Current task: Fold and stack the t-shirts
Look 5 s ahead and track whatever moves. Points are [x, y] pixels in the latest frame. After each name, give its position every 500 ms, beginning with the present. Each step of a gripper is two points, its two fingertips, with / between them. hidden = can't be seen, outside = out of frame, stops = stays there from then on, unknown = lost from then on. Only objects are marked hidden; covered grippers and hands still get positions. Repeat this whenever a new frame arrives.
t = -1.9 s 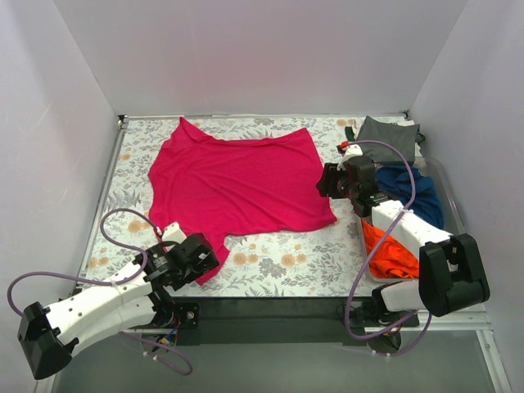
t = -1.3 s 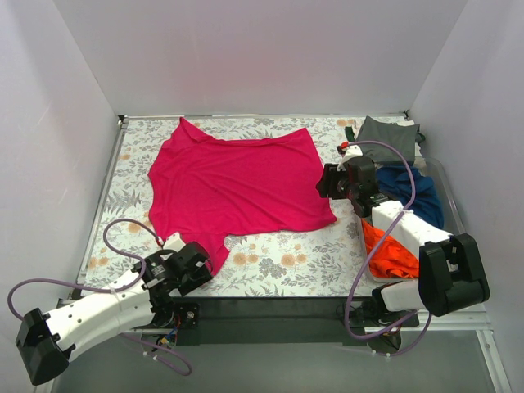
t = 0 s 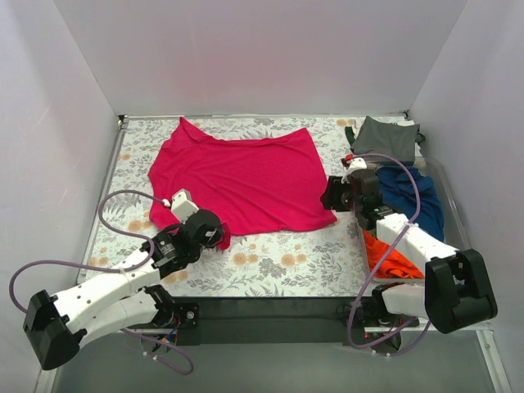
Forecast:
robot's left gripper: [218, 225]/[220, 224] [211, 210]/[214, 209] [211, 208]/[213, 206] [208, 201]/[210, 200] [200, 191]/[203, 189] [195, 177]/[198, 175] stops
robot's right gripper: [322, 198]/[334, 197] [324, 214]/[336, 213] [325, 220]/[338, 220] [329, 220]/[331, 220] [322, 198]/[324, 198] [310, 181]/[317, 181] [318, 196]/[330, 195] [314, 198]/[325, 197] [308, 187]/[317, 185] [311, 186]/[313, 185] [322, 199]/[325, 198]

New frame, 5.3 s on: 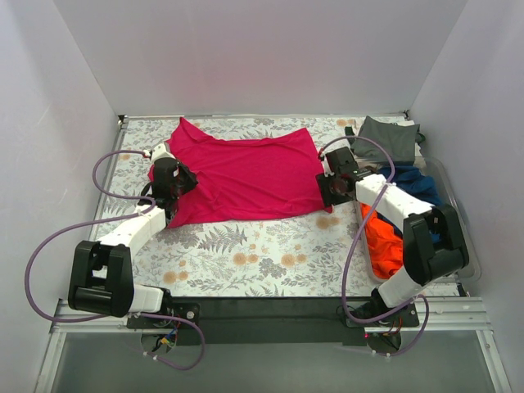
crimson t-shirt: [239, 177] [239, 177] [239, 177] [242, 178] [244, 179] [249, 182] [256, 189] [255, 184] stops
robot's left gripper: [192, 176]/[195, 174] [191, 176]/[193, 175] [190, 176]/[193, 175] [189, 177]/[191, 176] [187, 174]/[190, 173] [192, 184]/[194, 182] [197, 190]/[200, 189] [199, 169]/[202, 167] stops
robot's right gripper: [325, 204]/[337, 201] [314, 185]/[325, 182] [317, 187]/[322, 185] [319, 187]/[321, 187] [330, 190]/[332, 189] [338, 211]/[340, 210] [335, 215]/[336, 215] [330, 192]/[332, 191] [326, 198]/[337, 196] [328, 207]/[339, 206] [331, 211]/[335, 210]

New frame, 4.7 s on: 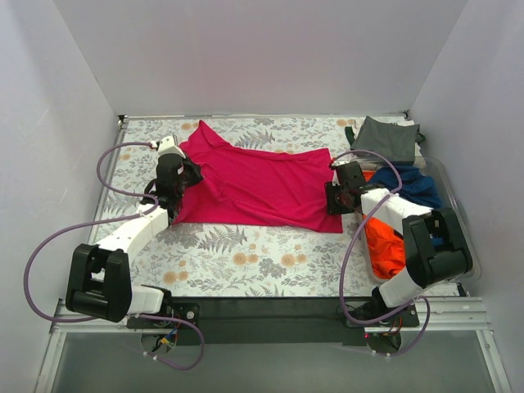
robot's left gripper: [196, 167]/[199, 166] [196, 167]/[199, 166] [196, 166]/[198, 165] [191, 163]/[194, 162] [191, 161]/[194, 160] [189, 153]/[192, 152] [189, 154]/[192, 154] [174, 159]/[200, 150] [170, 194]/[193, 183] [178, 198]/[182, 196] [173, 192]/[176, 191]
robot's right gripper: [328, 210]/[336, 209] [332, 210]/[334, 210] [335, 203]/[337, 203] [339, 211]/[341, 211] [336, 205]/[338, 204] [331, 186]/[333, 185] [330, 182]/[332, 181] [322, 182]/[334, 179] [311, 180]/[323, 177] stops

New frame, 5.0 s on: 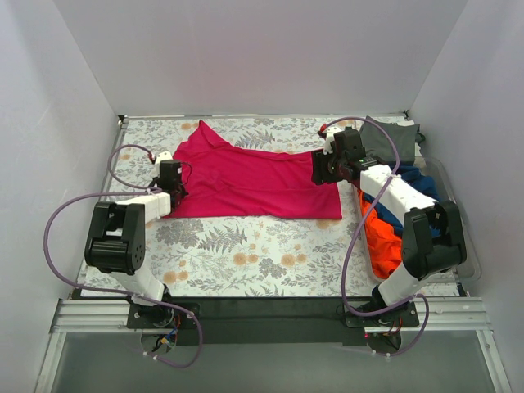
crimson t-shirt: [248, 180] [248, 180] [248, 180] [248, 180] [247, 187] [246, 196] stops
robot's left gripper: [173, 192]/[176, 191] [155, 192]/[175, 184] [175, 169]/[198, 160] [199, 191]/[222, 183] [197, 202]/[219, 191] [188, 206]/[212, 192] [188, 145]/[209, 131] [191, 145]/[212, 133] [193, 139]/[209, 131] [194, 135]/[203, 130] [194, 137]/[200, 135]
robot's right gripper: [313, 179]/[325, 176] [313, 179]/[325, 176] [314, 187]/[326, 185] [313, 202]/[325, 200] [312, 210]/[324, 207] [313, 223]/[326, 220] [314, 206]/[328, 202] [314, 212]/[327, 208] [312, 215]/[325, 211] [311, 217]/[323, 213] [309, 219]/[322, 215]

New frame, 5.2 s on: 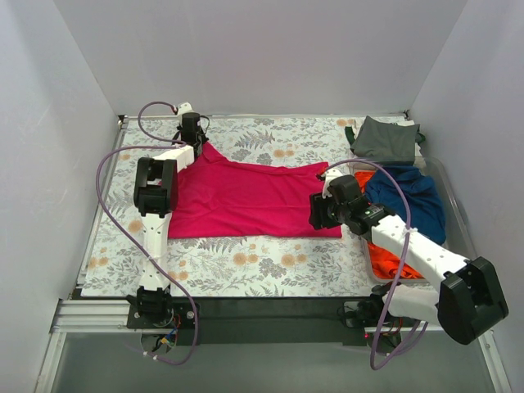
robot's left gripper: [194, 137]/[199, 135] [192, 137]/[197, 135] [191, 138]/[197, 135] [191, 137]/[195, 136] [190, 134]/[193, 133] [189, 132]/[191, 130] [195, 148]/[197, 146] [195, 144]/[197, 142] [196, 143]/[198, 142] [194, 137]/[196, 136] [193, 136]/[195, 135]
robot's right gripper: [309, 220]/[322, 216] [309, 223]/[321, 219] [307, 224]/[320, 220] [306, 225]/[318, 221] [306, 226]/[318, 221] [303, 183]/[317, 179] [315, 161]/[329, 158] [320, 160]/[333, 158] [318, 163]/[330, 161] [320, 164]/[325, 163] [325, 165]/[327, 165]

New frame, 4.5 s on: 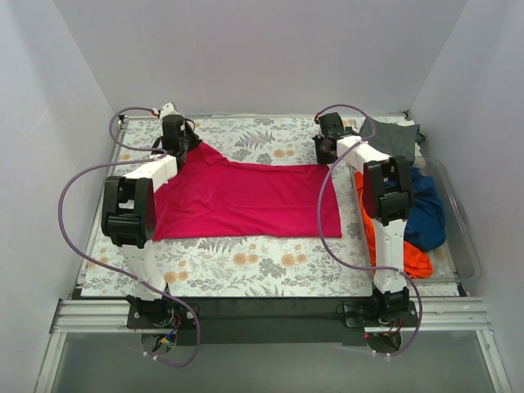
crimson t-shirt: [243, 198] [243, 202] [243, 206] [244, 211] [244, 212] [243, 212] [243, 212] [243, 212] [244, 211] [247, 204] [250, 195]
robot's left gripper: [194, 137]/[196, 136] [192, 134]/[194, 133] [186, 154]/[189, 152] [181, 168]/[183, 166] [174, 202]/[191, 186] [171, 199]/[190, 179] [164, 188]/[184, 169] [165, 188]/[175, 177] [169, 187]/[171, 184] [170, 183]/[172, 180] [175, 161]/[186, 150]
robot's right gripper: [321, 164]/[324, 163] [326, 164]/[328, 164] [325, 184]/[327, 184] [332, 194]/[334, 194] [324, 208]/[336, 205] [291, 188]/[305, 183] [284, 194]/[296, 189] [283, 195]/[294, 190] [296, 193]/[298, 192] [300, 188]/[301, 187] [304, 180]/[309, 179]

